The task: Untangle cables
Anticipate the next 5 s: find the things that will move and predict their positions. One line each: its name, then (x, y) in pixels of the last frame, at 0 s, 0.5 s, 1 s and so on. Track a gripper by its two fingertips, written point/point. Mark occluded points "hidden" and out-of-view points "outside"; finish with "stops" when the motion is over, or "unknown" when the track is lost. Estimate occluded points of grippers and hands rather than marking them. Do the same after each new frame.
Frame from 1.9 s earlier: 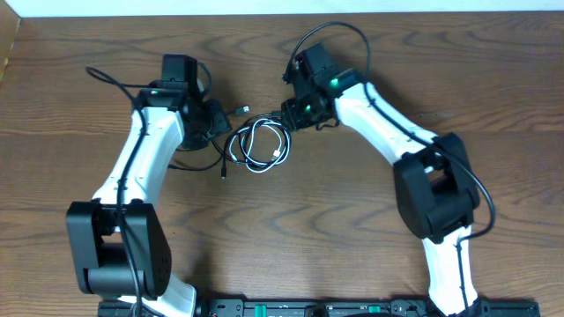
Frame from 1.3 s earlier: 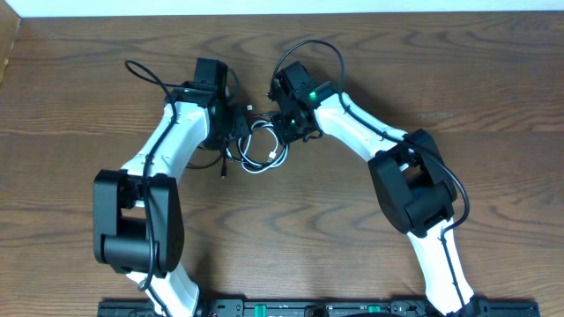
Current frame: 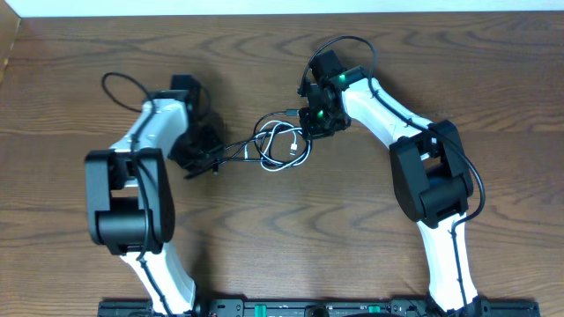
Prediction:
white cable: (282, 146) (285, 144) (287, 144) (287, 144) (287, 144) (284, 144) (278, 144) (277, 143) (294, 139) (310, 135) (330, 135)
black cable: (266, 146) (261, 153) (261, 151) (264, 144) (264, 144) (262, 147) (260, 151) (262, 153) (279, 147) (296, 142) (323, 150)
black cable: (273, 142) (275, 144) (277, 145) (277, 145) (277, 145) (275, 145) (271, 145) (272, 144) (287, 140) (302, 136) (323, 137)
robot's left gripper: (202, 167)/(217, 158) (158, 181)/(170, 166) (140, 155)/(154, 136) (162, 127)/(176, 113) (212, 136)/(227, 127) (244, 141)/(262, 134) (244, 149)/(254, 146) (241, 150)/(242, 149) (224, 151)/(225, 150) (207, 150)/(208, 150) (191, 134)/(206, 124)
robot's right gripper: (307, 136)/(307, 136) (311, 134)/(312, 134) (308, 133)/(313, 132) (294, 117)/(307, 115) (284, 128)/(287, 127) (278, 129)/(286, 130) (273, 133)/(282, 133) (279, 135)/(289, 135) (292, 147)/(304, 145) (301, 134)/(323, 123) (318, 116)/(346, 103)

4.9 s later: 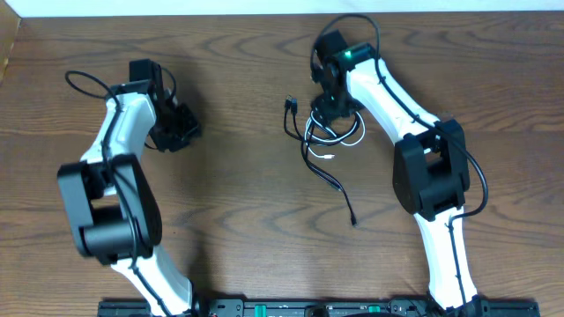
white cable: (330, 135) (330, 135) (330, 130) (304, 124) (299, 125) (301, 132) (300, 134) (292, 138) (284, 141) stops
black cable: (323, 150) (323, 150) (325, 151) (317, 137) (314, 137) (311, 144) (310, 147) (306, 149) (303, 152) stops
black cable: (323, 137) (323, 137) (323, 137) (307, 131) (303, 132) (302, 141) (301, 143) (298, 144) (296, 145) (297, 138) (285, 149)
robot's left gripper: (191, 141)/(200, 135) (202, 131)/(218, 122) (204, 136)/(221, 127) (211, 134)/(227, 125) (234, 126)/(254, 115) (266, 137)/(286, 128) (264, 149)/(283, 141) (267, 147)/(270, 146) (253, 144)/(256, 143) stops
robot's right gripper: (323, 121)/(349, 109) (321, 138)/(335, 138) (326, 143)/(330, 145) (313, 128)/(313, 128) (305, 124)/(305, 124) (318, 139)/(328, 139) (314, 149)/(319, 149) (322, 152)/(322, 152) (331, 138)/(331, 138) (339, 110)/(341, 107) (329, 105)/(331, 102)

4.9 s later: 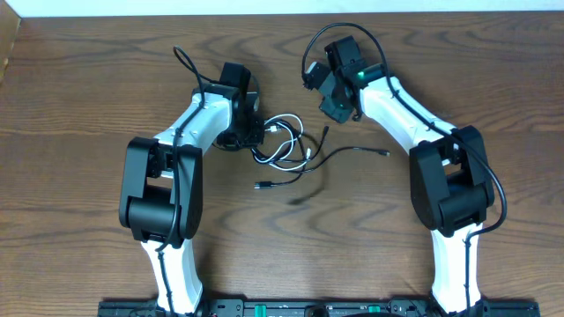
white cable: (283, 144) (280, 137) (281, 117) (291, 120) (293, 120) (294, 119) (296, 117) (298, 114) (312, 120) (288, 132) (282, 130)
black cable: (302, 153) (299, 151) (295, 137) (305, 138) (305, 138) (303, 137) (304, 136) (305, 134) (314, 136) (280, 152) (273, 151)
black cable: (285, 150) (283, 146) (280, 121) (292, 124) (294, 125) (294, 122) (296, 121) (298, 118) (308, 123) (282, 137) (276, 135)
robot's left gripper: (252, 144)/(256, 143) (254, 140)/(256, 140) (256, 107)/(258, 107) (271, 107)/(273, 107) (271, 107)/(282, 107) (276, 117)/(287, 117) (276, 140)/(290, 140) (281, 133)/(283, 133) (292, 124)/(294, 125) (278, 114)/(279, 115) (280, 104)/(281, 104)
robot's right gripper: (332, 103)/(334, 101) (315, 116)/(323, 109) (302, 103)/(316, 96) (292, 111)/(306, 102) (298, 103)/(298, 103) (297, 102)/(297, 102) (298, 101)/(298, 101) (300, 99)/(300, 99) (308, 94)/(317, 90) (318, 92)/(322, 92) (294, 106)/(299, 109)

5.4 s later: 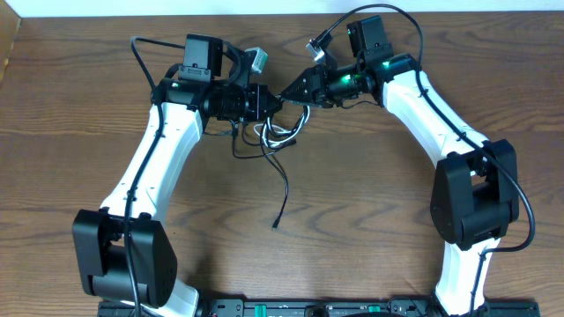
white cable: (281, 127) (275, 121) (277, 115) (274, 113) (277, 115) (278, 114) (290, 109) stops
black cable: (273, 148) (269, 143) (272, 137) (271, 134) (273, 135) (274, 136) (284, 131) (288, 131) stops
black cable: (277, 130) (271, 125) (274, 118) (272, 115) (274, 117) (276, 117) (287, 112) (290, 113) stops
robot's left gripper: (279, 104)/(281, 104) (275, 97)/(276, 97) (279, 91)/(280, 91) (274, 84)/(275, 83) (274, 83)/(275, 83) (274, 86)/(274, 85) (269, 96)/(279, 93) (279, 99)/(285, 98) (282, 100)/(283, 100) (271, 103)/(272, 102) (274, 103)/(275, 103)
robot's right gripper: (283, 95)/(290, 99) (278, 93)/(284, 96) (276, 97)/(278, 98) (275, 96)/(277, 96) (268, 98)/(268, 98) (272, 97)/(272, 97) (286, 92)/(286, 92) (286, 93)/(286, 93) (287, 94)/(287, 94) (289, 97)/(289, 97) (287, 100)/(287, 99)

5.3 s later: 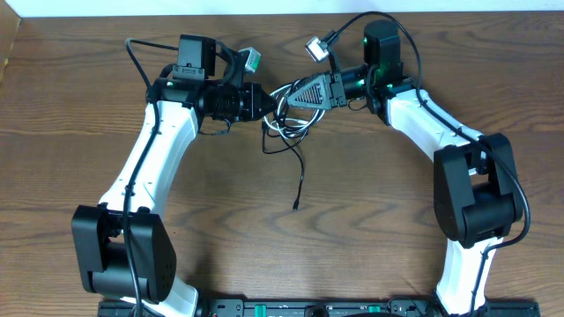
white cable: (294, 112) (292, 114) (291, 117) (289, 119) (285, 116) (289, 112) (279, 127) (278, 134) (289, 128) stops
black cable: (291, 131) (287, 135) (284, 139) (282, 142) (280, 140) (285, 137) (276, 150) (272, 158) (280, 152) (284, 153) (288, 153)
black cable: (293, 113) (289, 116) (286, 119) (283, 122) (281, 119) (287, 115) (278, 131) (275, 140) (286, 135) (290, 136) (291, 134)
robot's left gripper: (274, 104)/(276, 103) (276, 104)/(277, 104) (278, 104)/(279, 104) (279, 104)/(280, 104) (279, 104)/(280, 104) (278, 104)/(279, 104) (262, 111)/(264, 111) (265, 122)/(267, 122) (280, 114)/(281, 114) (285, 114)/(286, 114) (286, 115)/(287, 114)
robot's right gripper: (289, 102)/(286, 100) (289, 101)/(288, 101) (290, 101)/(291, 102) (283, 101)/(285, 101) (284, 99)/(284, 99) (301, 95)/(301, 95) (308, 97)/(308, 97) (320, 90)/(318, 90) (289, 113)/(294, 117) (286, 113)/(293, 115) (283, 116)/(283, 116)

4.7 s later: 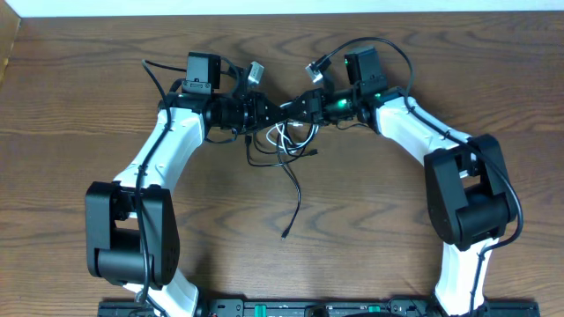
white cable: (292, 131) (293, 129) (298, 120) (301, 118) (308, 122) (314, 124) (308, 124) (304, 133) (302, 139) stops
black cable: (285, 153) (290, 152) (299, 140) (302, 137) (306, 141) (311, 139) (309, 137) (300, 147) (293, 154) stops
black cable: (290, 137) (292, 133) (303, 124) (308, 120) (313, 122) (321, 122) (313, 122) (308, 131) (305, 138) stops
robot's left gripper: (286, 115)/(287, 114) (282, 118)/(283, 118) (263, 125)/(264, 125) (277, 104)/(287, 102) (296, 110)/(305, 110) (302, 118)/(303, 117) (290, 120)/(291, 120) (285, 134)/(286, 134) (283, 135)/(284, 135) (265, 131)/(280, 128) (281, 115)/(299, 115)
robot's right gripper: (282, 113)/(288, 115) (290, 113)/(290, 113) (319, 100)/(319, 100) (319, 101)/(319, 101) (319, 101)/(319, 101) (319, 101)/(319, 101) (319, 100)/(319, 100) (320, 66)/(320, 66) (339, 55)/(339, 55) (334, 80)/(334, 82) (351, 111)/(354, 113)

